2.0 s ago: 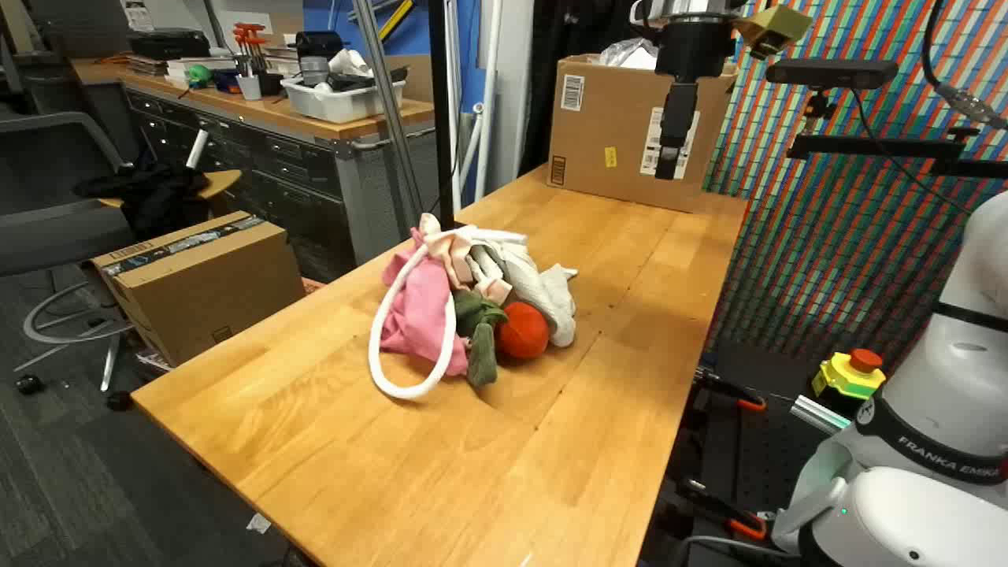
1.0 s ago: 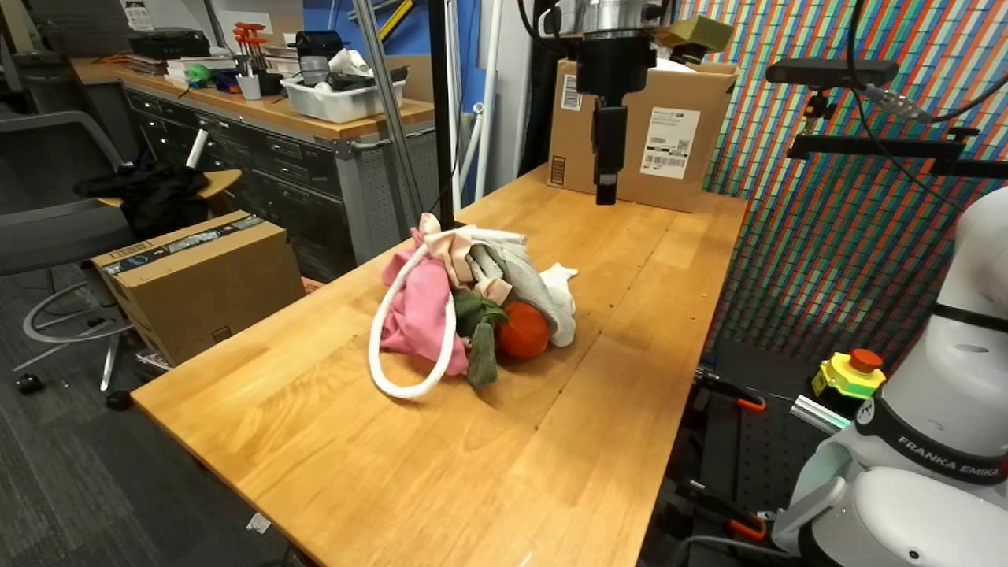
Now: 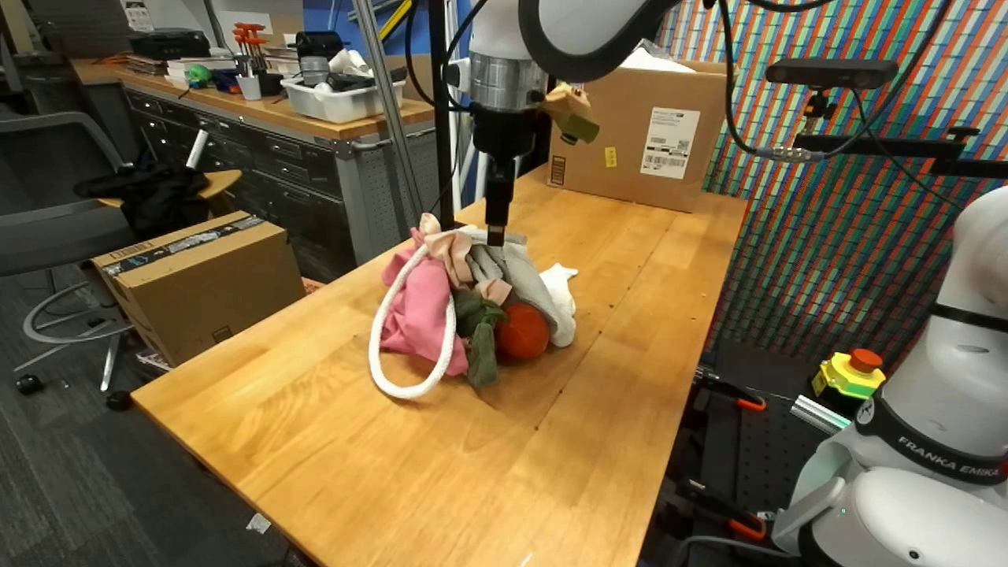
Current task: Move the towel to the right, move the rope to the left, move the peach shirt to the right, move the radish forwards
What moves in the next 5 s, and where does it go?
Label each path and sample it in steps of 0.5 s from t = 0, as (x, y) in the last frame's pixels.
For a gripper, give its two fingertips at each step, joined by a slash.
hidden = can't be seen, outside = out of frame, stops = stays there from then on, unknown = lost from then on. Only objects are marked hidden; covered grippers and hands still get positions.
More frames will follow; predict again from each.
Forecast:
white towel: (534, 288) (533, 288) (532, 287) (531, 284) (531, 283) (533, 272) (542, 228) (552, 184) (587, 155) (646, 163) (660, 173)
gripper: (498, 211)/(496, 243) (488, 215)/(482, 248) (485, 211)/(478, 233) (493, 227)/(491, 232) (515, 243)/(514, 244) (517, 222)/(516, 222) (526, 160)/(525, 161) (558, 95)/(557, 95) (621, 35)/(620, 35) (684, 27)/(683, 28) (705, 44)/(704, 44)

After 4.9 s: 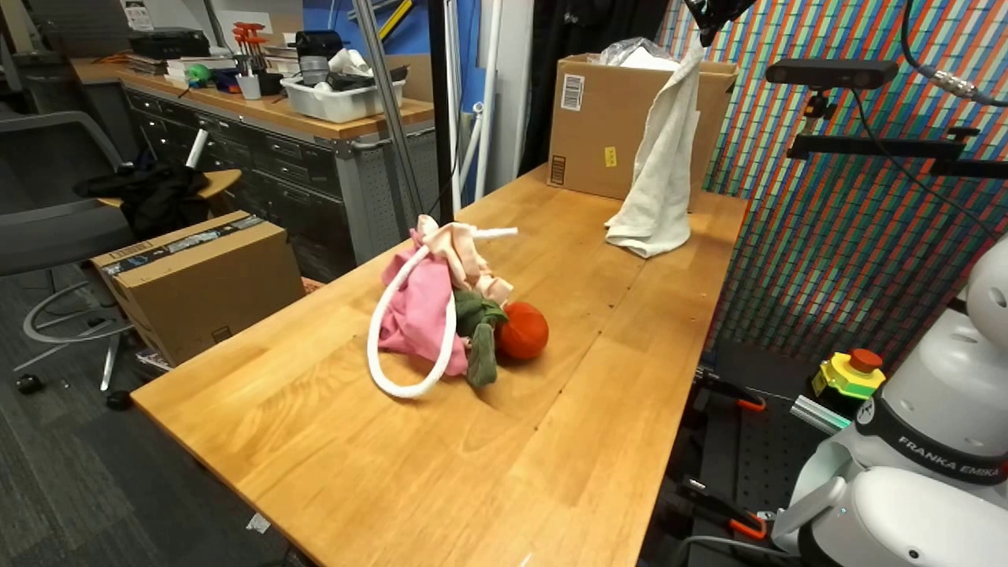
white towel: (661, 169) (654, 205) (649, 227) stops
gripper: (704, 41)/(703, 42) (711, 50)/(692, 55) (660, 80)/(621, 93) (586, 155)/(553, 173) (563, 222)/(547, 247) (560, 235)/(566, 265) (534, 217)/(544, 251) (515, 215)/(523, 248) (504, 222)/(511, 252) (503, 231)/(508, 256) (504, 241)/(506, 250)

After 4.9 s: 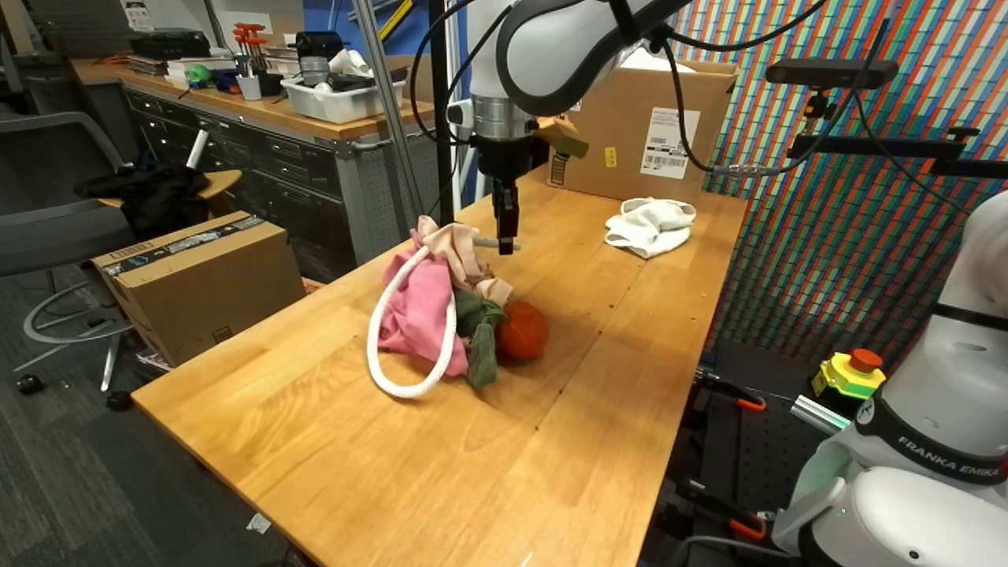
white rope: (421, 318) (420, 319) (419, 320) (419, 320) (419, 320) (419, 318) (421, 306) (416, 283) (420, 274) (425, 266) (443, 285)
gripper: (503, 238)/(506, 252) (505, 244)/(505, 245) (506, 239)/(508, 247) (504, 231)/(508, 253) (497, 239)/(499, 261) (497, 248)/(497, 256) (487, 224)/(486, 227) (478, 189)/(477, 193) (496, 163)/(495, 168) (506, 164)/(507, 166) (539, 204)/(542, 203)

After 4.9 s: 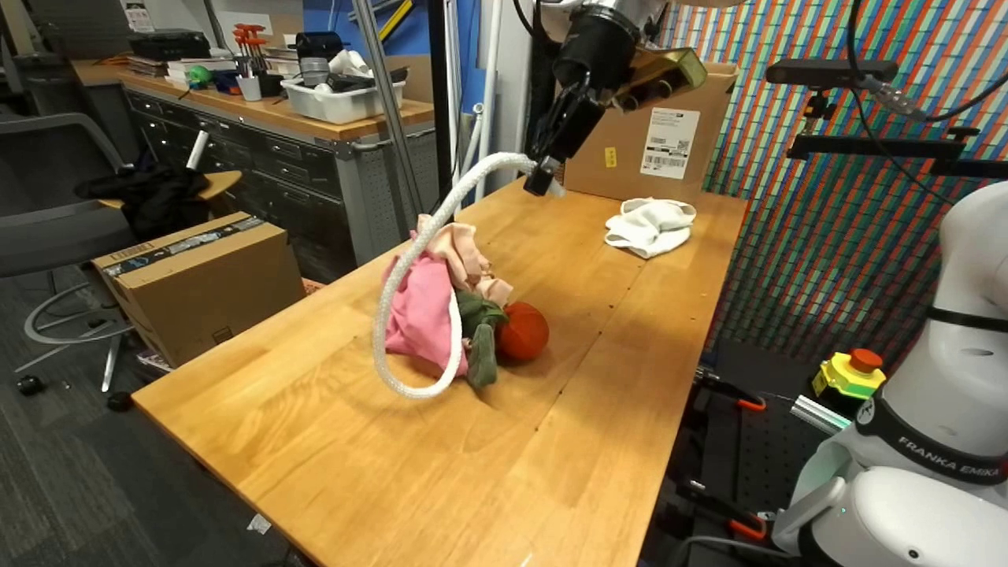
white rope: (443, 280) (447, 316) (469, 361) (469, 414) (469, 447) (469, 478) stops
gripper: (534, 194)/(537, 194) (560, 263)/(563, 264) (593, 334)/(597, 335) (599, 388)/(604, 390) (609, 447)/(616, 450) (610, 473)/(625, 479) (574, 442)/(616, 457) (543, 364)/(570, 381) (500, 311)/(515, 338) (489, 303)/(494, 331) (485, 318)/(481, 346)

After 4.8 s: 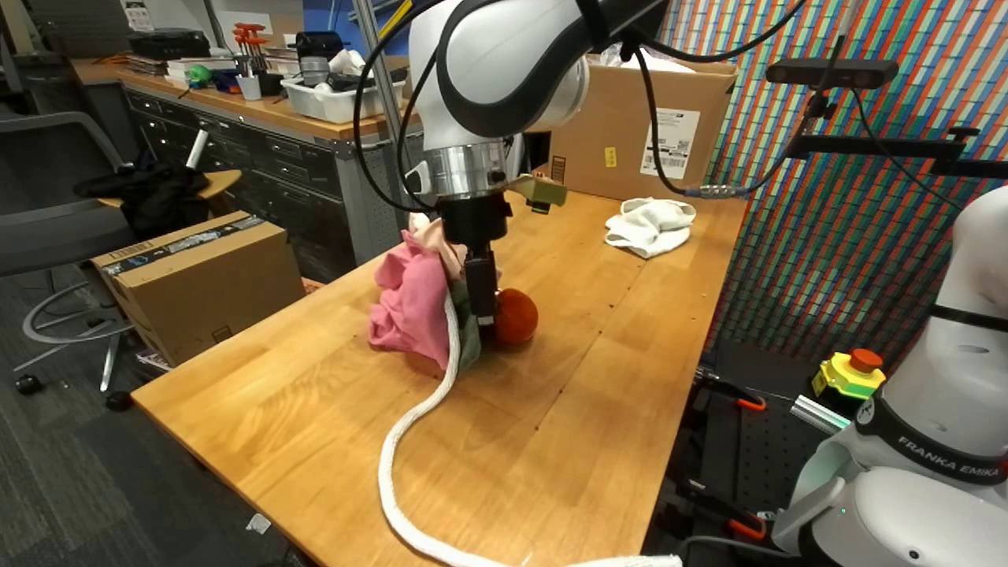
red plush radish with green leaves: (493, 320) (493, 322) (493, 324) (493, 324) (493, 324) (493, 324) (493, 324) (493, 326) (489, 329) (485, 332) (481, 336)
gripper: (490, 312)/(491, 339) (471, 333)/(461, 363) (454, 350)/(435, 387) (454, 349)/(428, 385) (454, 359)/(421, 399) (455, 378)/(415, 422) (458, 362)/(415, 399) (462, 348)/(417, 382) (458, 358)/(429, 380) (448, 368)/(435, 378) (439, 380)/(430, 388)

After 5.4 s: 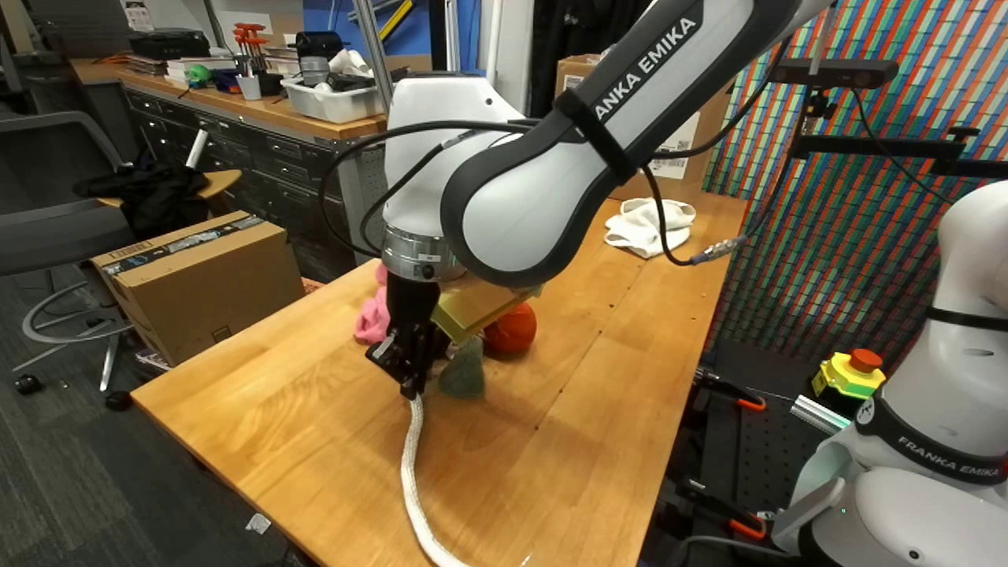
white rope: (447, 498) (433, 504) (425, 504) (422, 508) (406, 507) (381, 504) (368, 504) stops
gripper: (415, 390)/(409, 394) (394, 412)/(388, 416) (365, 408)/(359, 412) (326, 405)/(320, 409) (281, 419)/(274, 424) (249, 431)/(241, 436) (234, 436)/(226, 442) (277, 392)/(244, 415) (318, 361)/(265, 405) (336, 305)/(291, 352) (399, 233)/(366, 276)

